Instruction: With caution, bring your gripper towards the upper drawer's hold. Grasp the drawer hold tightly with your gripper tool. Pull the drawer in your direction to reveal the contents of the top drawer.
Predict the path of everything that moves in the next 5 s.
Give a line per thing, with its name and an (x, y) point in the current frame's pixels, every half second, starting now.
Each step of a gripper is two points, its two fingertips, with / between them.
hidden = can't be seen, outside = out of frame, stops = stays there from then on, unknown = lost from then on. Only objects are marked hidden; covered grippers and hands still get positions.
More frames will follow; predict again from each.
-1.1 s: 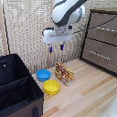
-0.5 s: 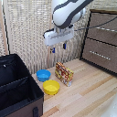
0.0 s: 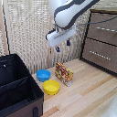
gripper: (68, 45)/(59, 50) (71, 42)/(63, 49) (74, 39)/(67, 47) (77, 39)/(71, 48) (79, 37)/(74, 47) (81, 31)/(77, 41) (89, 27)/(85, 38) (97, 24)/(94, 35) (105, 23)/(102, 34) (113, 21)/(109, 32) (115, 24)/(112, 32)

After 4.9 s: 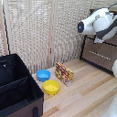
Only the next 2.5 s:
brown fabric drawer with handle: (106, 28) (106, 28) (104, 29) (101, 33) (98, 36) (97, 38)
gripper: (115, 23)/(111, 32) (113, 29)/(112, 31) (109, 30)/(109, 32) (100, 33)/(99, 35) (90, 39)/(90, 41) (90, 39)/(89, 42)

